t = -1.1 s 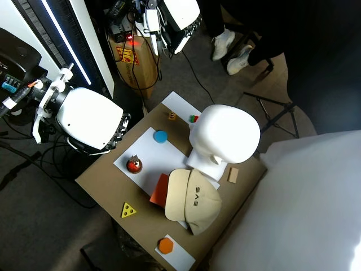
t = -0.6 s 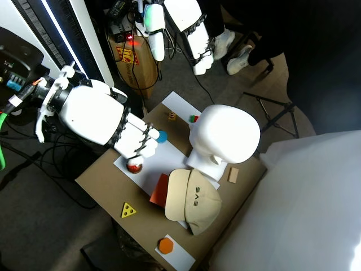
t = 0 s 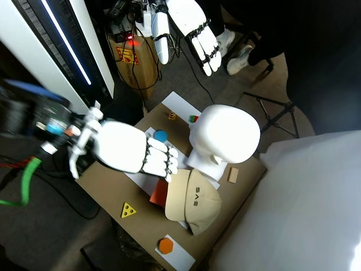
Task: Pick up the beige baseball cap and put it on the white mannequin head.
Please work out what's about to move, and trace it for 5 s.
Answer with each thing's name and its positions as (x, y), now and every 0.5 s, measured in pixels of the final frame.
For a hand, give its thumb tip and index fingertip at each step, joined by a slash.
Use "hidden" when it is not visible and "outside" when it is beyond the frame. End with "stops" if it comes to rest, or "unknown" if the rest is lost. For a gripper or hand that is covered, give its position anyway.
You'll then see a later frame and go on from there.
beige baseball cap: (193, 200) (193, 200) (193, 200) (193, 200) (193, 200) (193, 200) (190, 200) (179, 198) (182, 208) (209, 224) (249, 206)
left robot hand: (151, 142)/(177, 152) (167, 171)/(188, 174) (171, 181)/(192, 185) (176, 186)/(195, 190) (179, 187)/(198, 191) (179, 189)/(197, 193) (180, 189)/(194, 193) (181, 193)/(188, 193) (194, 204)/(207, 206) (222, 208)/(239, 202) (257, 185)/(283, 176)
right robot hand: (164, 63)/(209, 75) (176, 69)/(221, 80) (180, 71)/(223, 82) (181, 72)/(223, 83) (181, 72)/(223, 83) (184, 71)/(224, 82) (185, 70)/(226, 80) (187, 68)/(227, 77) (187, 67)/(226, 77) (188, 63)/(227, 72) (190, 61)/(228, 69)

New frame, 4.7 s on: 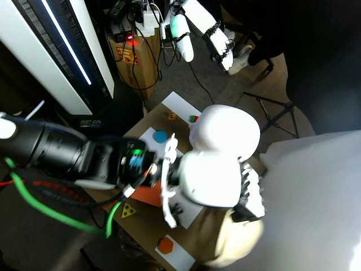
beige baseball cap: (226, 229) (265, 191) (280, 159) (264, 137) (247, 130) (231, 126) (224, 125) (224, 125) (221, 125) (217, 123) (217, 123)
left robot hand: (235, 206)/(254, 195) (272, 171)/(302, 163) (274, 129)/(306, 123) (233, 108)/(259, 102) (208, 107)/(231, 101) (190, 111)/(210, 104) (182, 112)/(201, 105) (181, 113)/(199, 106) (179, 115)/(201, 108) (176, 116)/(195, 113) (152, 129)/(182, 120)
right robot hand: (189, 61)/(227, 70) (190, 61)/(228, 69) (191, 59)/(229, 66) (193, 58)/(232, 65) (194, 57)/(233, 64) (195, 57)/(233, 64) (195, 57)/(233, 65) (194, 57)/(232, 66) (191, 59)/(228, 68) (184, 62)/(225, 71) (184, 61)/(228, 66)

